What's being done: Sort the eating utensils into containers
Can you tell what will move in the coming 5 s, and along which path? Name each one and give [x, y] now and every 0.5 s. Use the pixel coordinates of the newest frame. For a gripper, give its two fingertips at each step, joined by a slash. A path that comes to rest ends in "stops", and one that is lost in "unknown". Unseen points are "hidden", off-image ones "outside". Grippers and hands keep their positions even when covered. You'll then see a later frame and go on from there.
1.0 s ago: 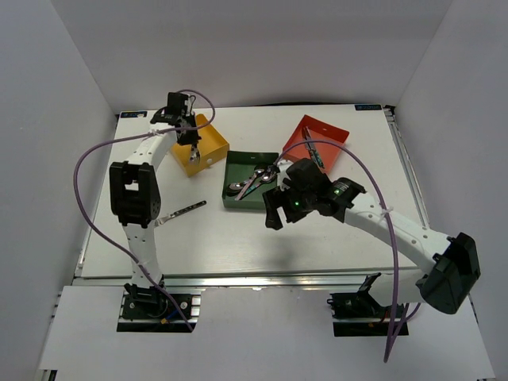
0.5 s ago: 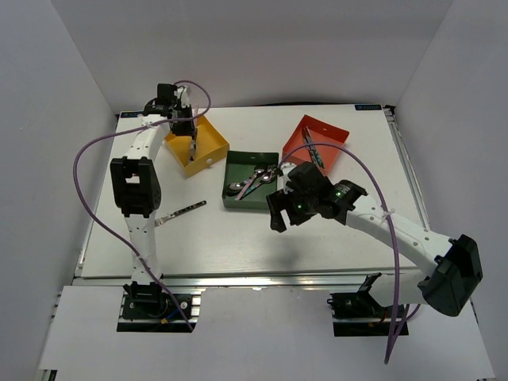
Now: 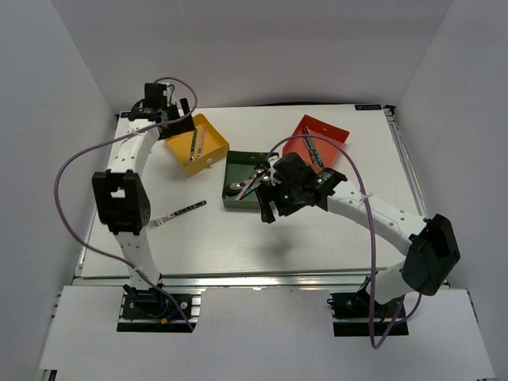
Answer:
black-handled fork: [176, 214] [176, 214] [176, 214] [176, 214] [167, 193] [183, 133] [189, 120] [194, 132] [200, 141] stops
robot's left gripper: [170, 136]/[193, 129] [160, 203]/[172, 179] [175, 223]/[179, 200] [179, 218]/[180, 207] [166, 207]/[167, 205] [177, 119]/[180, 119] [190, 119]/[193, 119] [181, 130]/[201, 132] [159, 100]/[186, 98] [107, 178]/[134, 159] [75, 225]/[104, 202]
robot's right gripper: [263, 219]/[283, 209] [256, 216]/[276, 206] [264, 222]/[284, 212] [274, 233]/[293, 220] [275, 234]/[293, 221] [273, 234]/[291, 222] [283, 234]/[302, 221] [279, 232]/[299, 220] [277, 219]/[299, 208] [319, 163]/[351, 163] [357, 203]/[389, 207]

